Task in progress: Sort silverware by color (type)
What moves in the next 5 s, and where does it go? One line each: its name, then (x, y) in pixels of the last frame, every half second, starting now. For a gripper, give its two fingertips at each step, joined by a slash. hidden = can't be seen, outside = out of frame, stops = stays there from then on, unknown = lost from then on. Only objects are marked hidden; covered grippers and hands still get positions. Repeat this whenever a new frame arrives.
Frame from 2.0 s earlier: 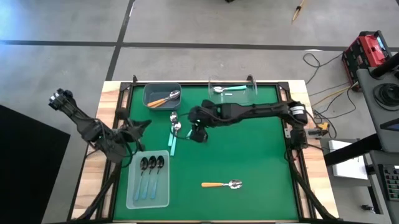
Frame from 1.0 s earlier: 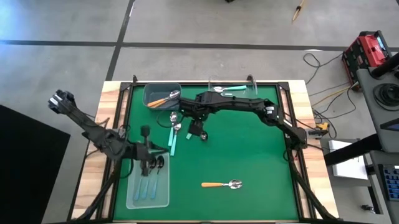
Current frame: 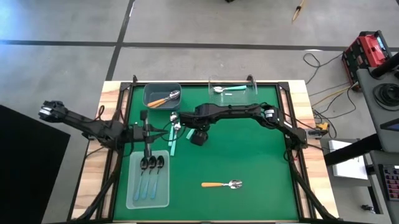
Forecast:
robot's left gripper: (168, 132)/(168, 132) (166, 128)/(166, 128) (166, 128)/(166, 128) (165, 124)/(165, 124) (164, 118)/(164, 118) (164, 118)/(164, 118) (164, 118)/(164, 118) (164, 118)/(164, 118) (165, 119)/(165, 119) (165, 120)/(165, 120) (168, 125)/(168, 125)
robot's right gripper: (200, 132)/(203, 126) (200, 132)/(202, 126) (204, 133)/(206, 126) (205, 132)/(208, 125) (212, 139)/(215, 133) (220, 157)/(219, 149) (224, 178)/(223, 170) (224, 189)/(224, 181) (222, 186)/(222, 178) (221, 185)/(221, 180) (216, 169)/(216, 168)

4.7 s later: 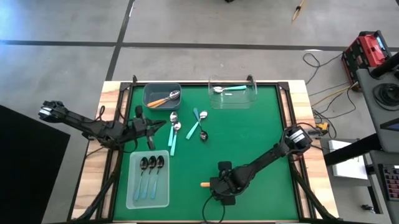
orange-handled spoon: (221, 184) hidden hidden hidden (198, 124) (194, 122) (189, 118) (185, 117) (187, 125) (188, 133) (190, 133)
robot's left gripper: (166, 121)/(166, 121) (171, 129)/(171, 129) (185, 131)/(186, 134) (190, 123)/(192, 131) (195, 121)/(196, 128) (195, 123)/(196, 124) (191, 120)/(192, 121) (178, 119)/(179, 119) (178, 129)/(178, 130) (181, 134)/(182, 135) (184, 134)/(184, 135)
robot's right gripper: (220, 182)/(220, 181) (212, 154)/(212, 153) (205, 132)/(205, 131) (202, 126)/(202, 125) (203, 126)/(203, 125) (203, 126)/(203, 125) (202, 127)/(202, 120) (206, 117)/(208, 108) (210, 124)/(211, 115) (208, 133)/(208, 124) (206, 134)/(206, 126)

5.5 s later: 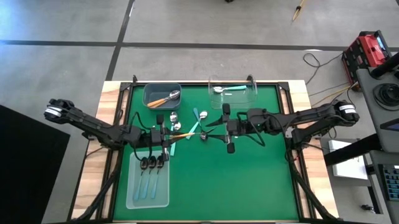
orange-handled spoon: (190, 134) (190, 134) (190, 134) (190, 133) (191, 130) (204, 124) (206, 125) (206, 126) (205, 125) (189, 114) (180, 106)
robot's left gripper: (185, 135)/(185, 136) (185, 135)/(185, 135) (185, 135)/(185, 135) (185, 134)/(185, 135) (184, 127)/(185, 136) (183, 122)/(186, 135) (204, 121)/(206, 132) (207, 118)/(209, 125) (207, 121)/(208, 122) (195, 111)/(196, 112) (184, 102)/(184, 102)
robot's right gripper: (206, 134)/(205, 126) (206, 136)/(205, 128) (205, 135)/(204, 126) (205, 133)/(205, 127) (206, 132)/(206, 132) (215, 127)/(215, 127) (213, 130)/(213, 130) (212, 130)/(212, 130) (211, 130)/(211, 129) (208, 127)/(209, 118) (209, 123)/(211, 113)

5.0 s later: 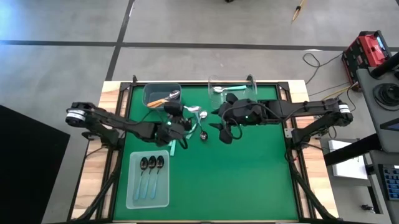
orange-handled spoon: (180, 106) hidden hidden (163, 100) stops
robot's left gripper: (184, 102)/(184, 102) (166, 99)/(166, 100) (159, 96)/(159, 97) (161, 97)/(161, 98) (161, 95)/(161, 96) (161, 94)/(161, 95) (164, 95)/(164, 96) stops
robot's right gripper: (209, 123)/(211, 113) (211, 123)/(213, 113) (212, 114)/(214, 104) (213, 109)/(216, 99) stops

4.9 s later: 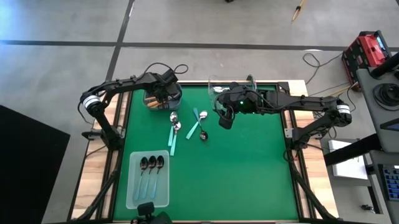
robot's left gripper: (164, 97)/(164, 97) (163, 97)/(163, 98) (163, 96)/(163, 98) (162, 94)/(163, 96) (171, 96)/(172, 99) (177, 105)/(178, 108) (171, 106)/(172, 109) stops
robot's right gripper: (213, 110)/(216, 101) (213, 110)/(216, 101) (213, 110)/(216, 101) (213, 110)/(217, 101) (213, 111)/(217, 102) (204, 114)/(209, 107) (198, 119)/(203, 112) (198, 125)/(203, 119) (197, 127)/(202, 121) (199, 126)/(204, 120) (201, 126)/(204, 123)

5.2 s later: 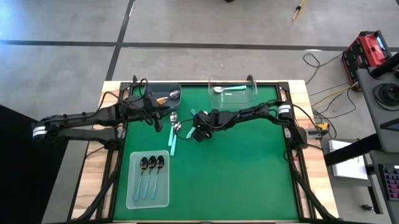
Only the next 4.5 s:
robot's left gripper: (170, 107)/(171, 110) (170, 108)/(172, 110) (177, 118)/(178, 121) (193, 130)/(193, 133) (206, 141)/(206, 148) (212, 144)/(211, 153) (212, 147)/(211, 152) (211, 150)/(211, 150) (210, 148)/(210, 149) (206, 146)/(206, 146)
robot's right gripper: (201, 126)/(203, 124) (203, 126)/(204, 125) (208, 128)/(208, 128) (214, 144)/(214, 144) (216, 148)/(216, 147) (217, 152)/(217, 151) (216, 150)/(216, 150) (216, 148)/(216, 148) (216, 150)/(217, 144) (217, 144)/(218, 138)

